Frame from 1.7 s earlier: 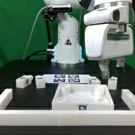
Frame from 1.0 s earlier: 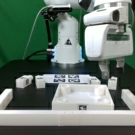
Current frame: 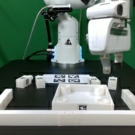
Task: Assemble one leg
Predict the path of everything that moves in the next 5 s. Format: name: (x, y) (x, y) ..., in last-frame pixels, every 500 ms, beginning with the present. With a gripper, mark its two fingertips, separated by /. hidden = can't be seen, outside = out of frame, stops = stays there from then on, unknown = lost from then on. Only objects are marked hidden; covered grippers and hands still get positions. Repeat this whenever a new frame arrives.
white square tabletop: (83, 98) (83, 98) (83, 98) (83, 98) (83, 98) (83, 98) (83, 98) (83, 98) (80, 97) (82, 99) (88, 100)
gripper: (109, 74)/(117, 71) (103, 85)/(105, 79) (101, 87)/(101, 81) (90, 90)/(90, 83) (89, 89)/(89, 83) (82, 88)/(83, 82) (83, 94)/(84, 87) (83, 93)/(84, 88) (84, 91)/(84, 90) (83, 91)/(84, 90) (89, 94)/(89, 93)

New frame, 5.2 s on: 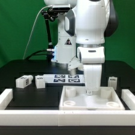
white square tabletop: (90, 101) (100, 102) (101, 102) stops
gripper: (89, 94)/(89, 93) (95, 95)/(94, 94) (97, 95)/(97, 94) (98, 99)/(96, 91) (99, 99)/(95, 91) (103, 85)/(100, 79) (101, 84)/(103, 78) (94, 81)/(110, 77) (98, 80)/(117, 78) (106, 78)/(124, 78) (103, 78)/(121, 79)

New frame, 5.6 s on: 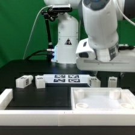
white table leg: (112, 83) (112, 83) (112, 83) (112, 83) (112, 83) (112, 83) (111, 71) (113, 70) (114, 66) (117, 64) (121, 63)
gripper: (100, 77)/(119, 78) (103, 77)/(122, 78) (103, 79)/(121, 81) (104, 81)/(122, 82) (108, 81)/(119, 82) (110, 81)/(117, 81) (108, 68)/(116, 68) (110, 68)/(119, 67) (108, 67)/(118, 67) (112, 67)/(122, 66) (116, 64)/(126, 62)

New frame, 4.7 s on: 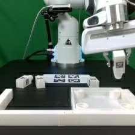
white table leg: (119, 64) (122, 62) (124, 66) (126, 72) (127, 80) (129, 88) (128, 90) (128, 92) stops
gripper: (113, 67)/(123, 66) (116, 64)/(126, 63) (118, 70)/(128, 68) (118, 73)/(129, 71) (121, 82)/(131, 81) (121, 91)/(132, 90) (120, 94)/(131, 93) (119, 95)/(132, 94) (114, 96)/outside (115, 88)/outside (112, 87)/outside

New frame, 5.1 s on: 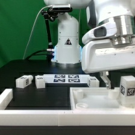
gripper: (113, 89)/outside (117, 88)/outside (121, 88)/outside (122, 88)/(134, 86) (120, 87)/(132, 87) (123, 86)/(131, 88) (120, 85)/outside (117, 86)/outside (118, 90)/outside (122, 90)/outside (122, 90)/(134, 88)

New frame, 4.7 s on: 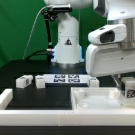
gripper: (124, 90)/outside (122, 89)/(134, 88) (121, 88)/(132, 89) (124, 87)/(132, 90) (122, 86)/outside (118, 87)/outside (117, 91)/outside (115, 93)/outside (122, 92)/(134, 91) (119, 92)/(132, 92) (118, 90)/(128, 93)

